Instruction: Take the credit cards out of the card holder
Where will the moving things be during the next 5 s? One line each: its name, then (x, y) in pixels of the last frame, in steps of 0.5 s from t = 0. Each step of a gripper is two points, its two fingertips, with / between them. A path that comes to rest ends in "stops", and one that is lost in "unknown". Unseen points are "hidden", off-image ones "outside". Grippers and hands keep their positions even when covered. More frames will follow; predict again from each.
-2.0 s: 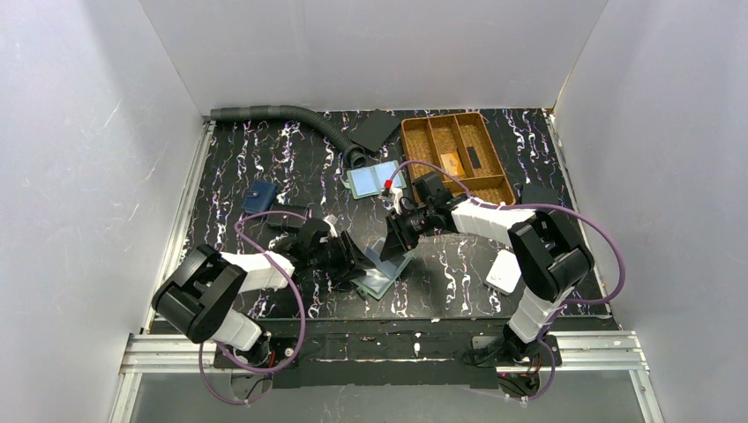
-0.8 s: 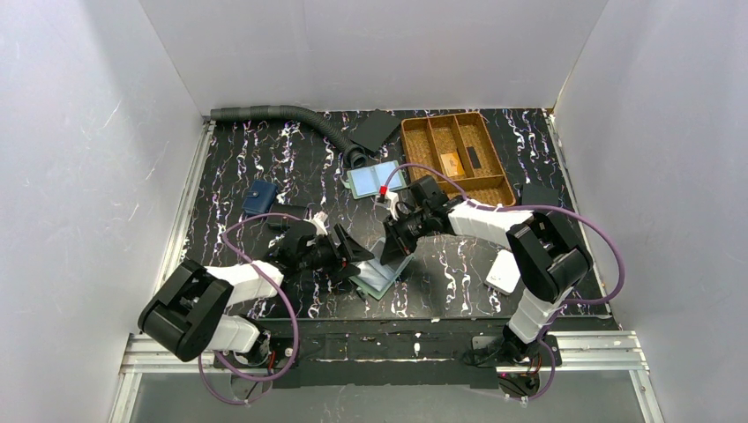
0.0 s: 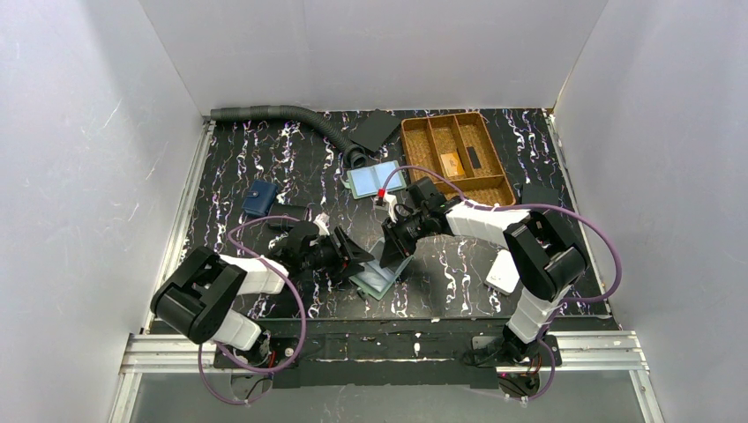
pale green card holder: (381, 269) (380, 269) (380, 269) (379, 269) (379, 269) (378, 269) (378, 269) (377, 270) (378, 264) (381, 257) (383, 250)
left gripper: (374, 257)/(365, 270) (374, 257)/(361, 270) (374, 257)/(361, 270) (374, 257)/(361, 270) (374, 257)/(361, 270) (374, 257)/(361, 270) (374, 257)/(361, 270) (374, 257)/(361, 270) (376, 250)/(364, 262) (379, 242)/(367, 253) (382, 234)/(370, 243)
right gripper: (381, 265)/(390, 264) (383, 267)/(394, 267) (384, 267)/(394, 267) (387, 267)/(397, 266) (389, 266)/(398, 265) (388, 268)/(398, 266) (388, 269)/(397, 267) (388, 269)/(398, 268) (390, 262)/(399, 261) (392, 254)/(399, 254) (394, 245)/(400, 246)

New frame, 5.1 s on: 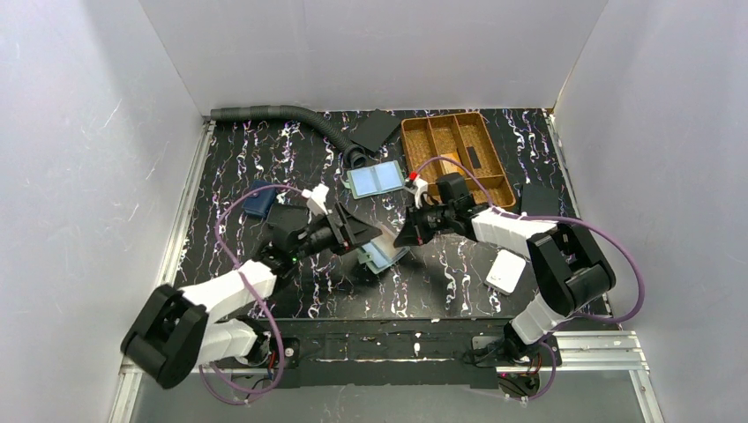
pale green card holder: (383, 249) (384, 245) (385, 247) (372, 264) stops
orange credit card: (386, 240) (390, 230) hidden (374, 251) (375, 251) (377, 250) (378, 249) (381, 246) (378, 249) hidden (366, 273)
left gripper: (382, 233)/(370, 242) (388, 242)/(377, 251) (382, 242)/(371, 253) (384, 237)/(374, 245) (382, 241)/(371, 251) (377, 251)/(367, 261) (376, 253)/(366, 265) (377, 248)/(368, 260) (375, 244)/(368, 257) (376, 246)/(368, 260) (370, 255)/(361, 266)
right gripper: (394, 244)/(400, 245) (398, 238)/(403, 241) (402, 238)/(406, 242) (388, 255)/(394, 256) (387, 256)/(393, 258) (388, 253)/(395, 255) (389, 251)/(395, 254) (390, 248)/(396, 251) (387, 253)/(393, 255) (381, 264)/(389, 264) (379, 268)/(387, 268)

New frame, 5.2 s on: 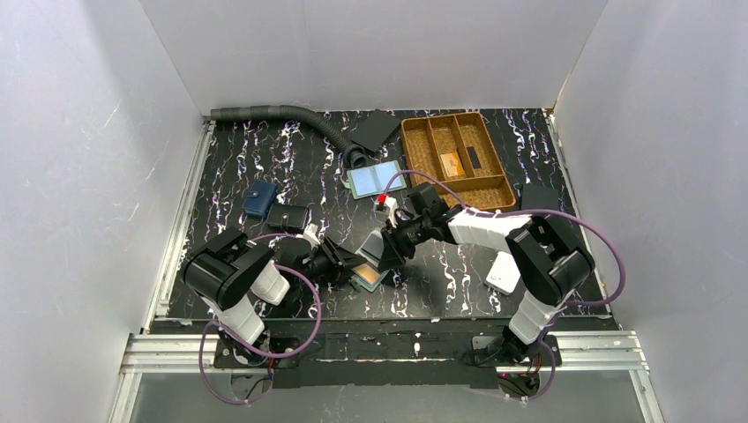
pale green card holder: (372, 262) (372, 262) (377, 260) (384, 257) (381, 257) (382, 260) (382, 263) (382, 264) (387, 264) (395, 265) (395, 267)
orange credit card: (366, 273) (366, 272) (372, 266) (381, 258) (379, 258) (378, 260) (378, 263) (378, 264) (381, 265) (388, 265) (388, 267)
left gripper: (366, 261)/(356, 270) (363, 266)/(357, 273) (370, 263)/(366, 267) (380, 256)/(376, 259) (379, 255)/(376, 258) (376, 256)/(374, 259) (373, 257)/(371, 260) (371, 259)/(369, 262) (368, 261)/(366, 266) stops
right gripper: (379, 269)/(387, 269) (380, 268)/(389, 267) (385, 255)/(393, 256) (390, 240)/(397, 244) (387, 248)/(393, 251) (386, 249)/(392, 253) (385, 251)/(391, 254) (384, 253)/(390, 256) (387, 254)/(393, 258) (392, 256)/(398, 259) (392, 259)/(397, 261)

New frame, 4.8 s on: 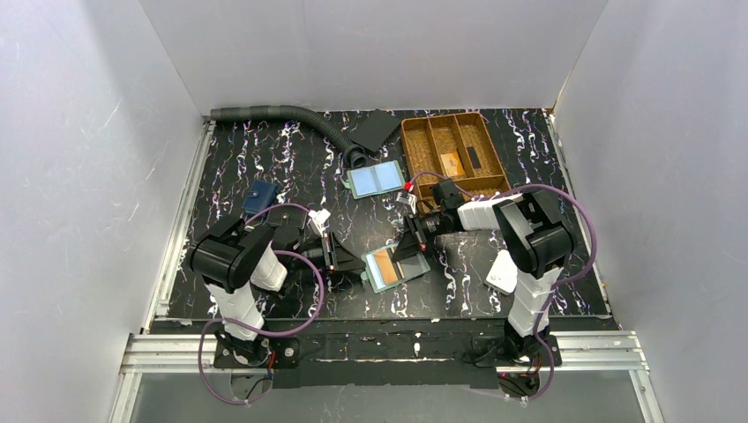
orange credit card: (388, 266) (387, 268) (387, 270) (388, 269) (390, 267) (395, 257) (401, 246) (407, 234) (411, 221) stops
left gripper: (366, 264)/(362, 270) (372, 261)/(369, 266) (370, 256)/(366, 261) (375, 259)/(371, 264) (385, 265)/(379, 270) (385, 258)/(379, 263) (383, 248)/(377, 253) (380, 238)/(375, 242) (385, 236)/(380, 241) (401, 240)/(396, 245) (412, 234)/(407, 238)
right gripper: (392, 258)/(397, 261) (392, 259)/(397, 262) (392, 259)/(398, 262) (394, 259)/(400, 261) (396, 258)/(402, 261) (401, 249)/(407, 252) (408, 238)/(412, 242) (414, 227)/(418, 231) (418, 214)/(422, 219) stops

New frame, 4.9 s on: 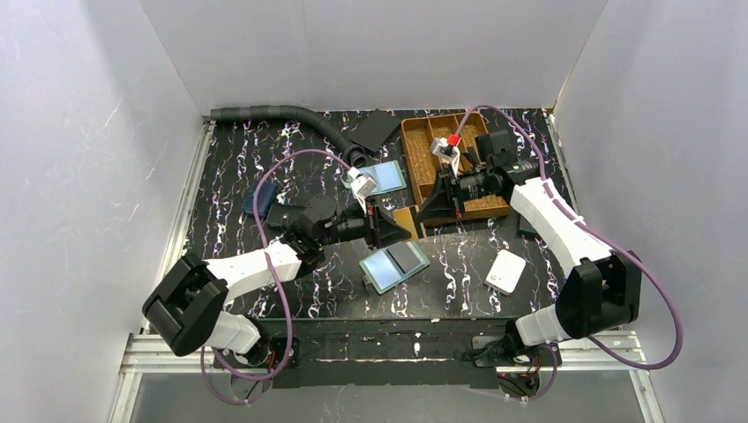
orange credit card: (407, 223) (407, 227) (406, 231) (406, 227) (410, 219) (425, 199) (452, 164) (459, 157) (452, 164) stops
left gripper: (411, 234)/(407, 238) (406, 232)/(402, 237) (396, 227)/(395, 237) (388, 226)/(394, 243) (379, 226)/(388, 247) (378, 244)/(378, 265) (385, 280)/(366, 299) (381, 281)/(361, 300) (380, 279)/(359, 300) (385, 280)/(364, 297) (392, 278)/(373, 292)
right gripper: (416, 216)/(420, 221) (421, 210)/(425, 215) (424, 205)/(429, 212) (414, 207)/(420, 220) (415, 209)/(420, 217) (425, 196)/(430, 201) (449, 162)/(455, 169) (460, 153)/(468, 160) (462, 153)/(474, 157) (450, 174)/(462, 180) (437, 201)/(448, 208)

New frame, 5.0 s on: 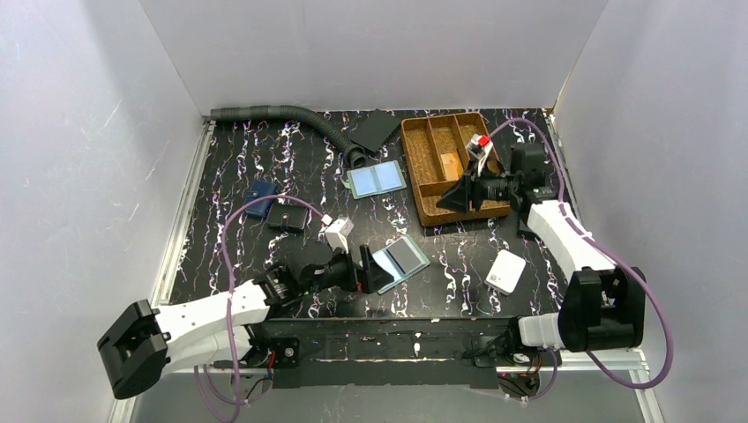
left gripper: (393, 277)/(374, 291) (405, 268)/(386, 277) (408, 260)/(390, 269) (403, 256)/(387, 266) (397, 257)/(381, 268) (397, 254)/(380, 265) stops
right gripper: (436, 203)/(446, 210) (412, 232)/(421, 237) (408, 239)/(417, 241) (407, 240)/(415, 242) (408, 243)/(416, 244) stops

